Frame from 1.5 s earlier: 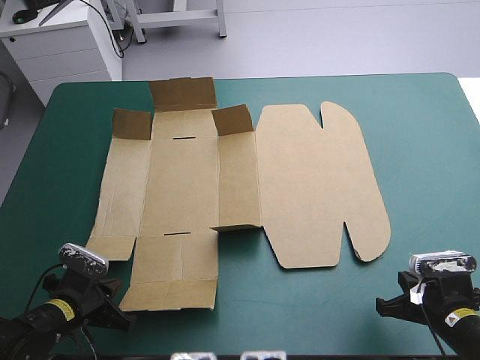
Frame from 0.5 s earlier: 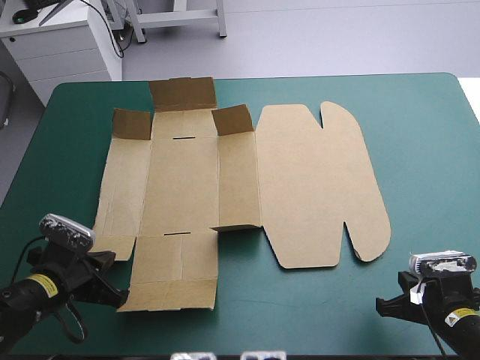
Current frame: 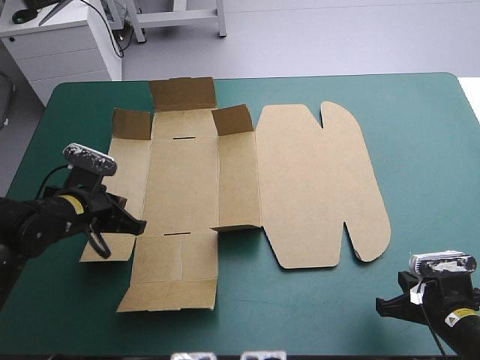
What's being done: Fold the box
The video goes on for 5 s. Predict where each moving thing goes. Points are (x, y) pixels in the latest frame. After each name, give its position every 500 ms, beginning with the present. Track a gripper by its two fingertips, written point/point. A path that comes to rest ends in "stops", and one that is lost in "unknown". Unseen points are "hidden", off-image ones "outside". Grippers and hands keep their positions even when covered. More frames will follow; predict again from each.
left gripper: (123, 198)/(127, 200) (99, 197)/(101, 200) (74, 197)/(76, 200) (61, 198)/(62, 202) (89, 205)/(88, 210) (111, 209)/(108, 213) (110, 210)/(108, 214) (110, 210)/(107, 214) (113, 208)/(107, 214) (120, 204)/(108, 214) (142, 197)/(122, 212)

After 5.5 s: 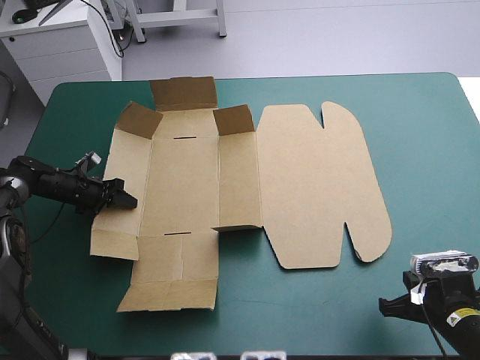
brown cardboard box: (236, 192) (238, 192) (247, 205) (258, 220) (269, 232) (279, 230) (277, 228) (277, 228) (277, 228) stops
left gripper: (137, 202)/(131, 207) (137, 204)/(133, 208) (165, 179)/(163, 183) (200, 148)/(199, 154) (229, 126)/(229, 132) (237, 132)/(237, 138) (234, 138)/(234, 144) stops
right gripper: (403, 276)/(407, 273) (403, 276)/(407, 273) (403, 276)/(407, 273) (403, 276)/(407, 273) (404, 273)/(408, 270) (410, 258)/(414, 255) (407, 148)/(411, 145) (390, 113)/(393, 112) (371, 122)/(374, 122) (358, 135)/(362, 135) (349, 151)/(353, 150)

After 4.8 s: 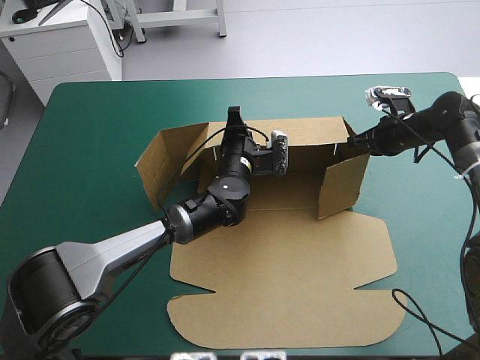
left gripper: (234, 138)/(234, 144) (234, 138)/(234, 144) (235, 138)/(235, 144) (235, 138)/(235, 144) (234, 138)/(234, 144) (233, 138)/(233, 144) (233, 137)/(233, 147) (246, 132)/(245, 158) (270, 135)/(263, 169) (271, 124)/(270, 168) (171, 87)/(201, 120)
right gripper: (351, 145)/(355, 145) (347, 160)/(349, 158) (342, 174)/(344, 172) (339, 185)/(341, 181) (336, 185)/(340, 180) (330, 164)/(341, 160) (328, 155)/(339, 152) (331, 153)/(340, 151) (332, 152)/(341, 151) (332, 152)/(341, 151) (327, 153)/(336, 151)

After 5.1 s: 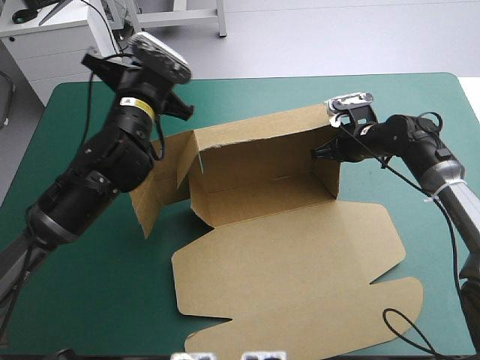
brown cardboard box: (276, 233) (263, 232) (255, 239) (256, 236) (256, 231) (256, 229) (255, 228) (262, 190) (255, 153) (237, 168) (239, 176)
left gripper: (135, 75)/(175, 103) (61, 99)/(75, 106) (20, 133)/(25, 136) (42, 174)/(46, 175) (51, 192)/(55, 193) (54, 192)/(58, 194) (65, 187)/(68, 188) (66, 161)/(69, 164) (93, 130)/(95, 135) (97, 130)/(98, 135) (113, 123)/(114, 128)
right gripper: (325, 153)/(334, 151) (328, 147)/(336, 146) (315, 160)/(324, 159) (309, 156)/(320, 155) (308, 136)/(327, 134) (305, 143)/(328, 140) (307, 159)/(316, 157) (328, 122)/(335, 122) (341, 90)/(347, 91) (323, 95)/(330, 95) (315, 98)/(322, 99)

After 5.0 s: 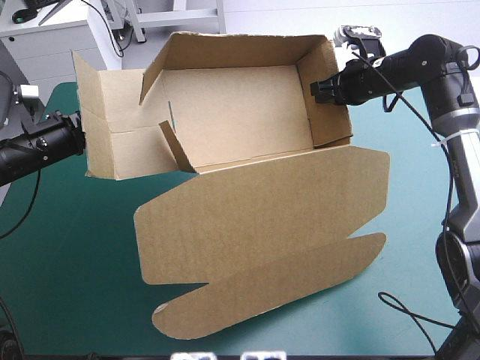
brown cardboard box: (239, 175) (234, 177) (234, 183) (224, 183) (218, 189) (208, 200) (193, 211) (198, 210) (217, 224) (230, 238) (233, 248)
left gripper: (113, 123)/(114, 128) (126, 128)/(127, 133) (123, 133)/(125, 138) (125, 141)/(126, 147) (126, 143)/(127, 149) (123, 151)/(124, 157) (106, 173)/(106, 180) (107, 168)/(88, 175) (144, 163)/(125, 165) (170, 167)/(157, 165) (178, 178)/(170, 177)
right gripper: (316, 98)/(323, 99) (299, 98)/(305, 98) (287, 101)/(294, 100) (272, 101)/(280, 101) (262, 105)/(270, 104) (248, 115)/(255, 114) (229, 122)/(237, 120) (234, 124)/(242, 121) (263, 143)/(271, 141) (285, 161)/(293, 160) (291, 173)/(298, 172)

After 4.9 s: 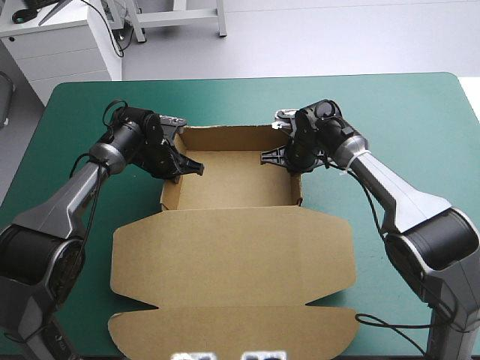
brown cardboard box: (233, 247) (231, 249) (228, 249) (226, 240) (223, 231) (222, 223) (224, 221) (227, 218) (227, 202) (226, 190) (226, 188)
left gripper: (178, 178)/(169, 176) (180, 180)/(172, 179) (182, 183)/(174, 181) (177, 168)/(168, 166) (171, 153)/(163, 151) (166, 140)/(157, 138) (168, 141)/(156, 138) (169, 143)/(155, 138) (165, 116)/(147, 109) (123, 85)/(105, 79) (102, 121)/(87, 115)
right gripper: (291, 173)/(299, 172) (287, 173)/(298, 172) (277, 163)/(302, 161) (273, 151)/(297, 150) (268, 139)/(293, 138) (265, 129)/(289, 127) (268, 126)/(290, 124) (271, 124)/(291, 120) (272, 94)/(291, 90) (276, 80)/(294, 77) (285, 81)/(304, 80)

